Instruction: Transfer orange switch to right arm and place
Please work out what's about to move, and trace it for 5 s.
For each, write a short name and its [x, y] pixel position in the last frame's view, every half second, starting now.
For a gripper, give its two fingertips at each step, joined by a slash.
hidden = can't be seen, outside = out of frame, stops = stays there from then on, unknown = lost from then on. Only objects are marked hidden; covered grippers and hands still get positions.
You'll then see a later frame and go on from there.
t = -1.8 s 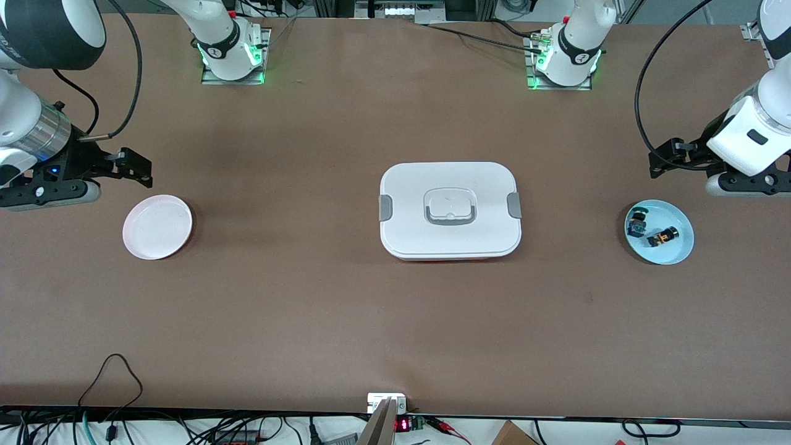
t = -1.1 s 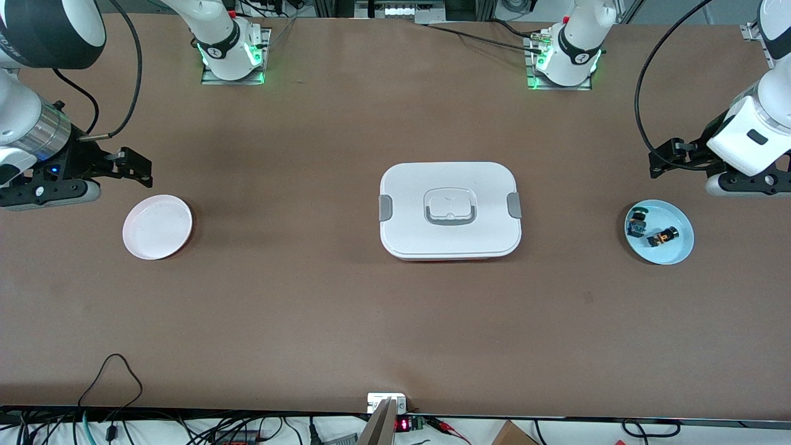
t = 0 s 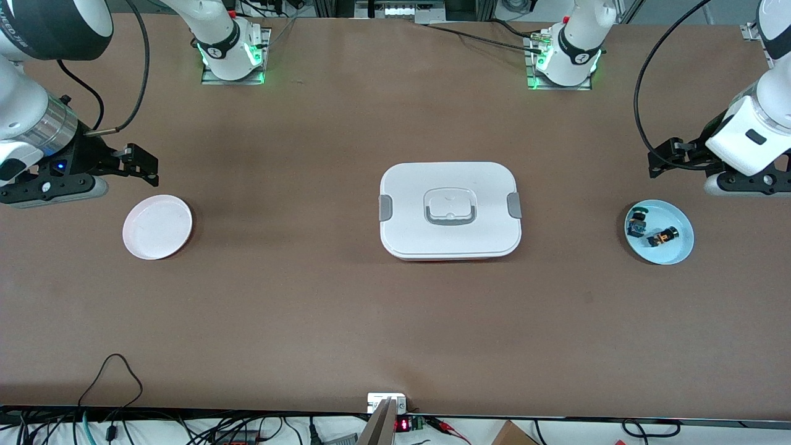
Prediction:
robot's left gripper: [652, 173]/[704, 174] [652, 173]/[703, 174] [658, 175]/[709, 174] [673, 185]/[723, 185] [667, 217]/[712, 217] [663, 233]/[703, 233] [663, 236]/[698, 232] [651, 240]/[683, 237] [663, 246]/[695, 240] [657, 247]/[687, 236] [649, 240]/[679, 230]

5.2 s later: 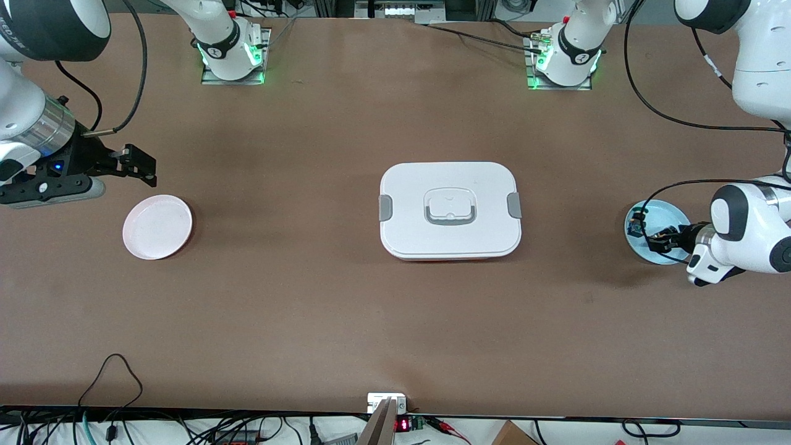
orange and black switch: [664, 236] [663, 236] [655, 238] [647, 240] [627, 238] [586, 229] [538, 226] [478, 229] [411, 220] [374, 199] [363, 186]
robot's left gripper: [649, 240]/[679, 229] [650, 239]/[672, 230] [659, 243]/[683, 233] [660, 241]/[687, 235] [626, 240]/[651, 241] [577, 224]/[594, 238] [545, 208]/[547, 234] [480, 214]/[474, 247] [401, 203]/[396, 237] [371, 179]/[364, 212] [365, 168]/[358, 201]
robot's right gripper: [103, 190]/[152, 183] [103, 190]/[152, 183] [103, 190]/[152, 183] [104, 190]/[153, 183] [107, 191]/[155, 184] [108, 171]/[156, 164] [132, 152]/[174, 135] [222, 153]/[241, 133] [309, 159]/[317, 144] [331, 171]/[333, 160] [339, 181]/[343, 177]

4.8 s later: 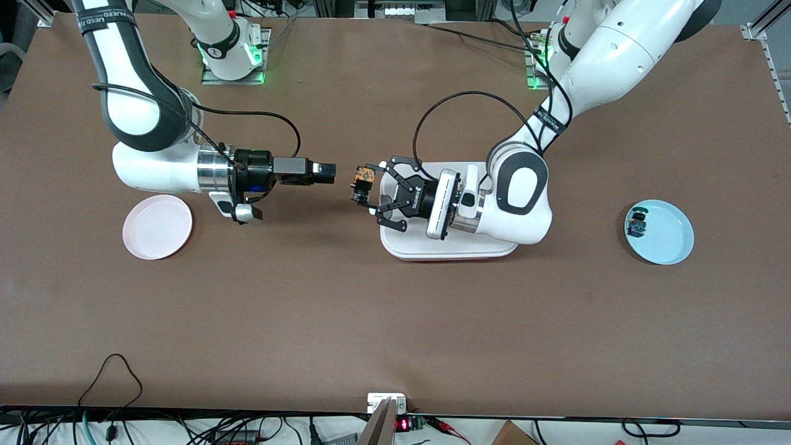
orange and black switch: [363, 185] [362, 187] [362, 188] [362, 189] [359, 191] [344, 195] [301, 199] [213, 205] [167, 216] [172, 225] [175, 227]
robot's left gripper: [365, 168]/[358, 201] [365, 169]/[358, 202] [365, 171]/[359, 205] [365, 171]/[359, 205] [365, 172]/[360, 206] [381, 173]/[375, 219] [426, 160]/[416, 207] [465, 138]/[456, 183] [512, 132]/[518, 172] [561, 129]/[590, 161] [617, 157]/[664, 172]
robot's right gripper: [334, 177]/[336, 170] [353, 179]/[359, 177] [357, 179]/[362, 179] [365, 179]/[369, 179] [367, 179]/[370, 180] [355, 187]/[357, 188] [303, 191]/[308, 190] [210, 198]/[218, 194] [161, 213]/[172, 209] [167, 225]/[178, 222] [169, 225]/[180, 223]

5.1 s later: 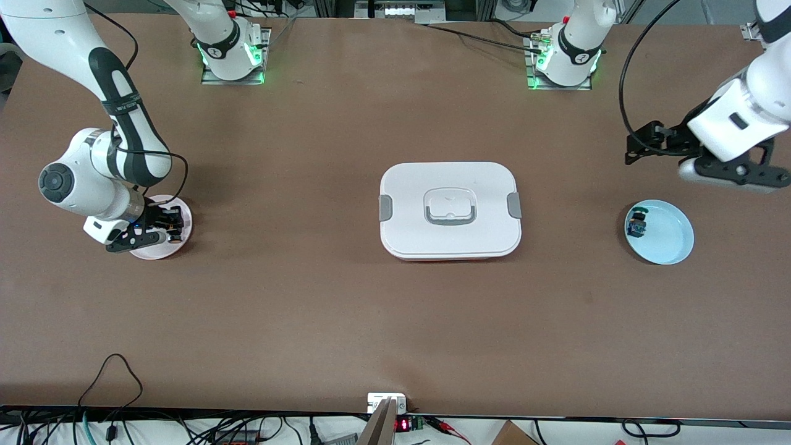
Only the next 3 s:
robot's left gripper: [626, 160]/[675, 169] [643, 162]/[690, 163] [648, 164]/[698, 163] stops
robot's right gripper: [169, 225]/[180, 223] [160, 226]/[180, 222] [132, 228]/[166, 222] [113, 189]/[154, 182] [83, 161]/[129, 152] [91, 166]/[136, 157] [105, 160]/[151, 154]

